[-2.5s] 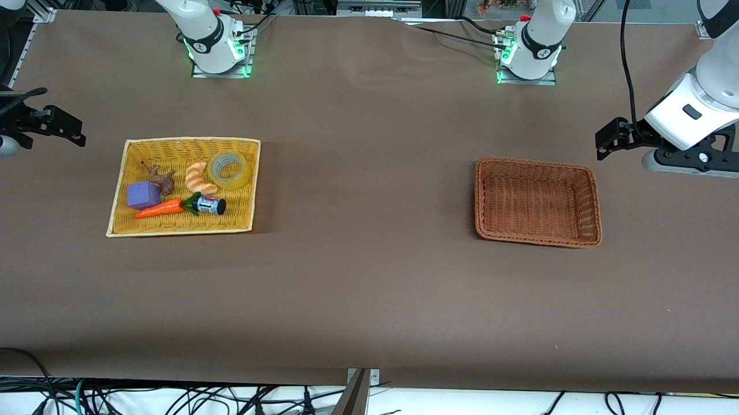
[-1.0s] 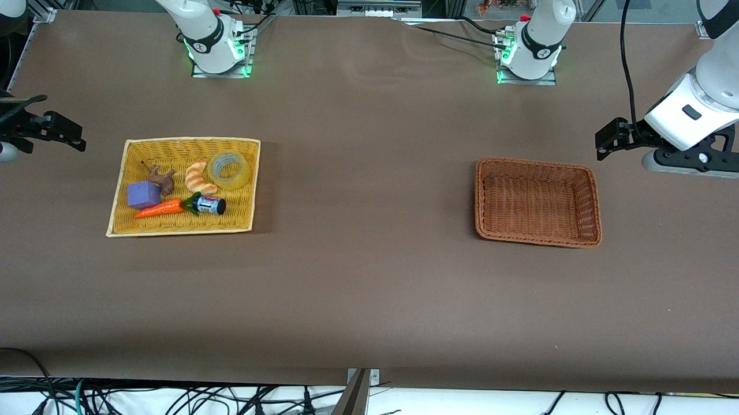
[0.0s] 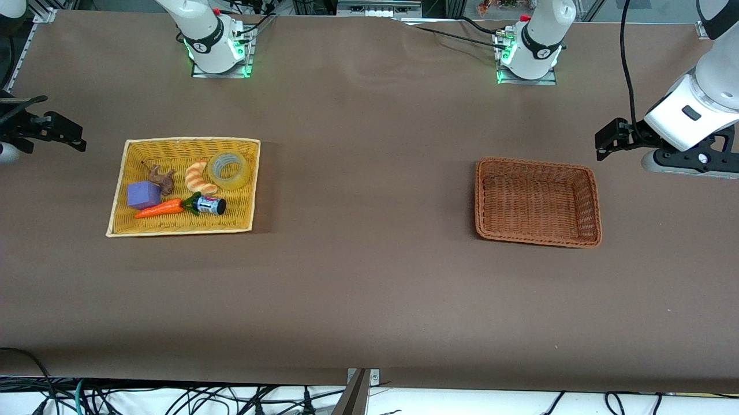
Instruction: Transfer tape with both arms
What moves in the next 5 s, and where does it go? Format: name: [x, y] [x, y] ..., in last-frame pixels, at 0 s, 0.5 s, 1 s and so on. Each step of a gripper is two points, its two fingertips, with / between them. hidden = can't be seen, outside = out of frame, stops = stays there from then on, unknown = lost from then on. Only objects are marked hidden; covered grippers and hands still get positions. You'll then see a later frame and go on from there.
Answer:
yellowish tape roll: [229, 169] [229, 169] [229, 169] [229, 169] [229, 169] [229, 169] [232, 171] [235, 172] [240, 169] [277, 163] [332, 166]
robot's right gripper: [34, 149]/[82, 147] [68, 164]/[110, 162] [145, 174]/[176, 174] [182, 168]/[213, 170] [188, 166]/[217, 168] [193, 170]/[221, 172] [200, 172]/[225, 174] [218, 171]/[225, 172] [211, 166]/[218, 167] [257, 158]/[265, 159] [315, 159]/[322, 160]

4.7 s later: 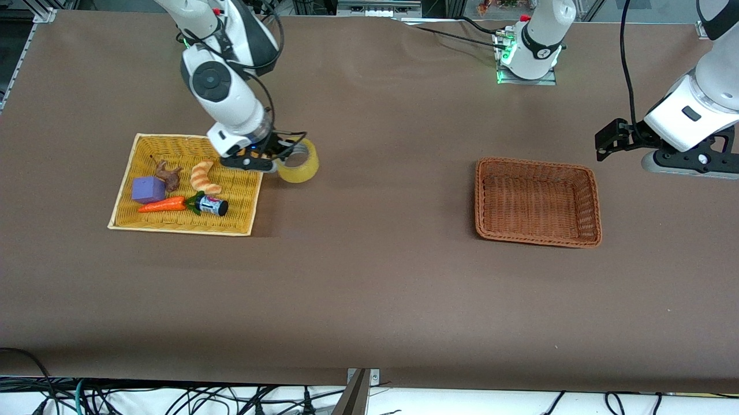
yellowish tape roll: [297, 161] [352, 169] [362, 193] [364, 199] [363, 198] [363, 198] [363, 198] [363, 198] [363, 198] [367, 198] [420, 189]
robot's left gripper: [600, 156]/[650, 161] [600, 156]/[649, 161] [593, 156]/[642, 161] [572, 167]/[617, 173] [539, 167]/[580, 176] [454, 178]/[491, 189] [389, 187]/[421, 196] [361, 193]/[389, 204] [363, 196]/[389, 206] [372, 203]/[380, 205] [428, 190]/[436, 192]
robot's right gripper: [276, 157]/[284, 158] [330, 164]/[338, 166] [343, 189]/[349, 190] [338, 192]/[352, 195] [310, 202]/[343, 206] [227, 216]/[265, 215] [147, 218]/[187, 221] [50, 184]/[95, 190] [32, 158]/[81, 162] [27, 160]/[77, 162] [27, 162]/[76, 163]

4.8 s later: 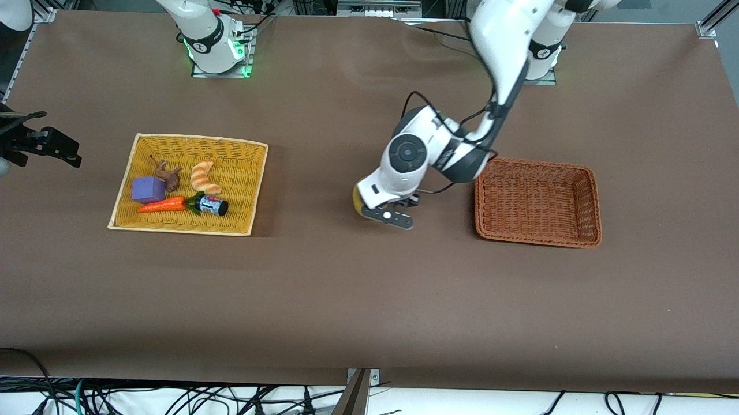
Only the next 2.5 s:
yellowish tape roll: [372, 197] [471, 180] [521, 187] [524, 194] stops
robot's left gripper: [387, 200]/[394, 202] [487, 185]/[495, 187] [536, 192]/[543, 195] [536, 198]/[543, 202] [540, 188]/[570, 202] [583, 154]/[628, 171]

